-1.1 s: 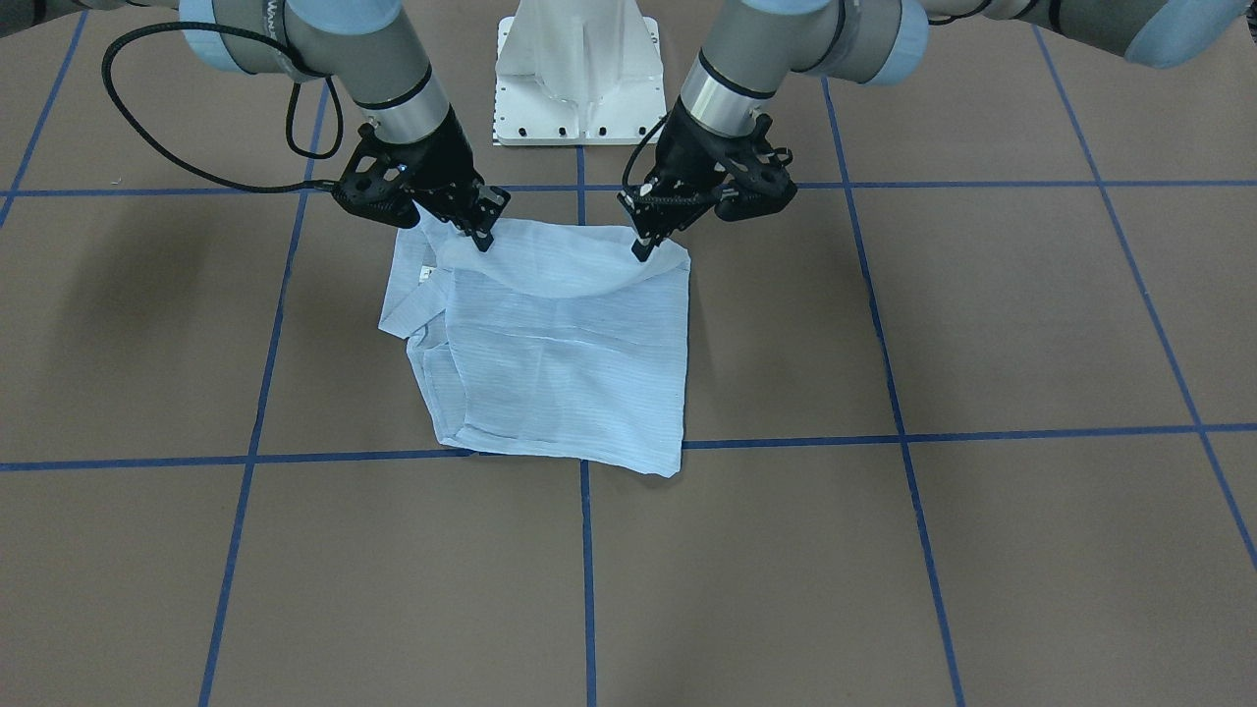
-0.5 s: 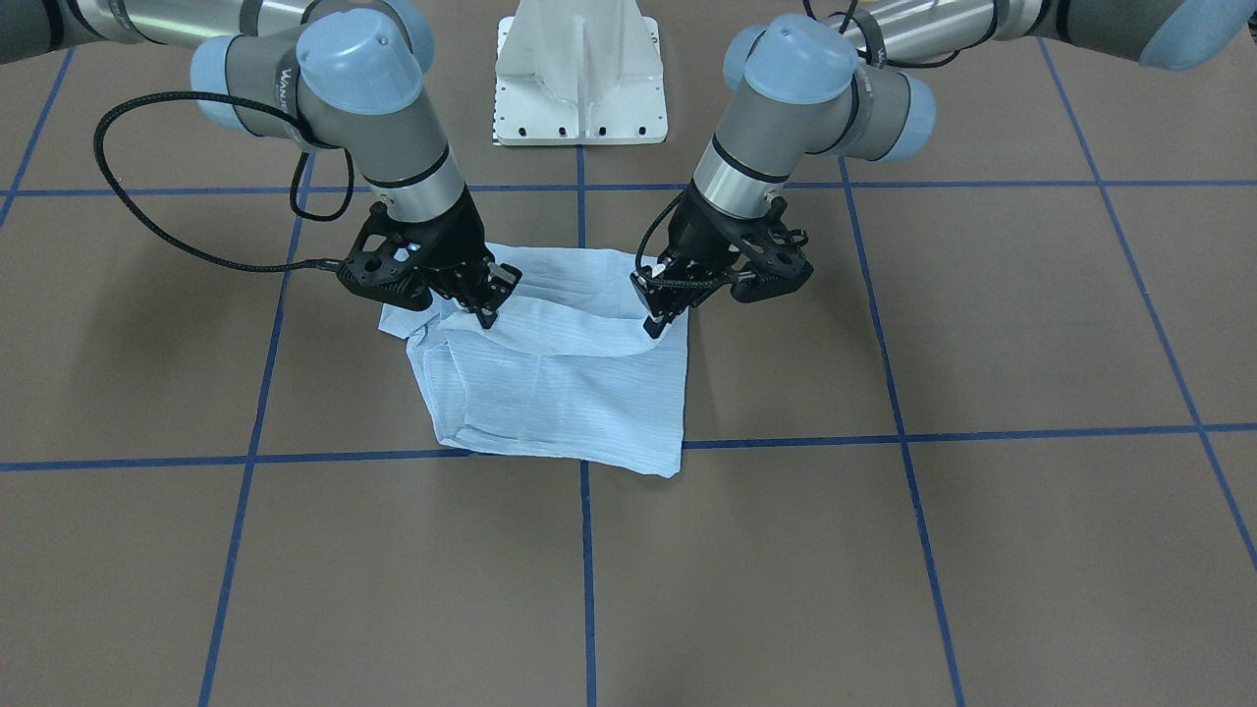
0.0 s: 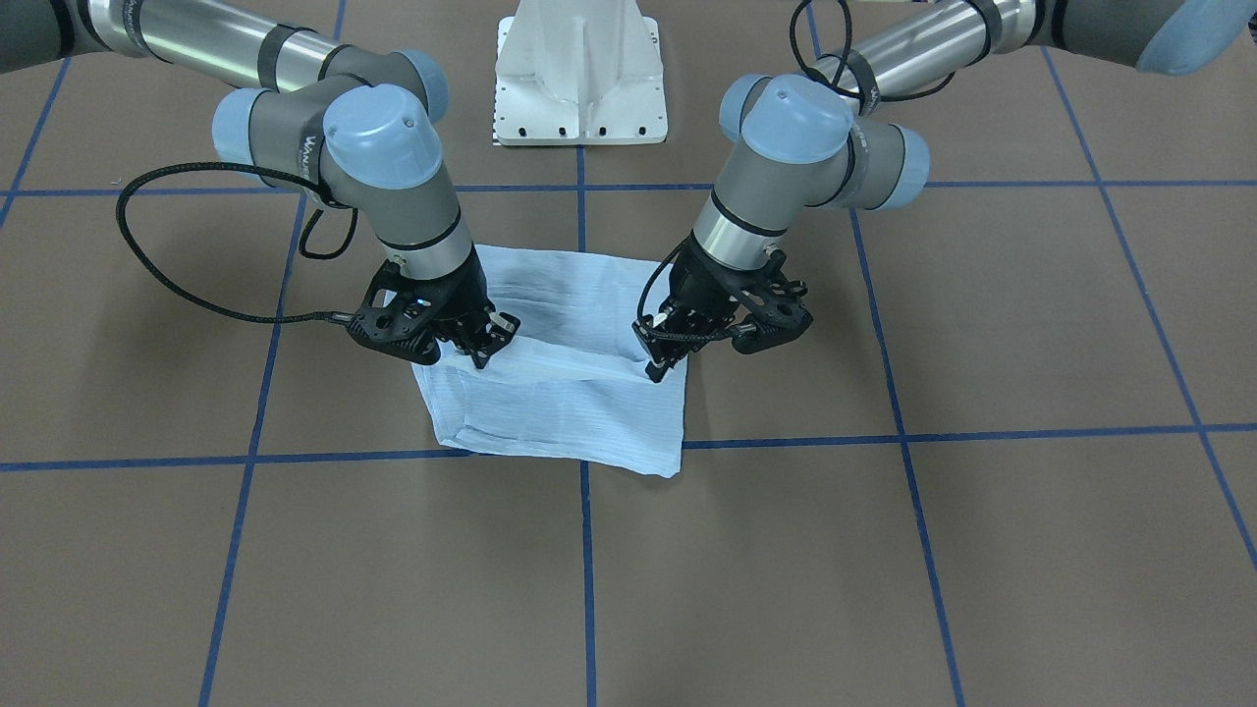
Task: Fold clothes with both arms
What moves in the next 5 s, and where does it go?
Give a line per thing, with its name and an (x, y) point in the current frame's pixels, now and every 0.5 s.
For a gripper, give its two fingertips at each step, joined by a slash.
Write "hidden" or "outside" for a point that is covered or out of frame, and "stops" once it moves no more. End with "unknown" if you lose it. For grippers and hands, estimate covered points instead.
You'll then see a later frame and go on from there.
robot's left gripper: (654, 379)/(653, 379) (656, 394)/(655, 394) (661, 391)/(632, 400) (700, 388)/(642, 407) (822, 360)/(761, 367) (1005, 373)/(932, 374) (1243, 379)/(1152, 367) outside/(1233, 319) outside outside outside
robot's right gripper: (483, 363)/(481, 363) (487, 386)/(485, 386) (499, 405)/(465, 394) (511, 407)/(441, 390) (398, 436)/(313, 433) (177, 453)/(74, 468) (23, 405)/outside outside outside outside outside

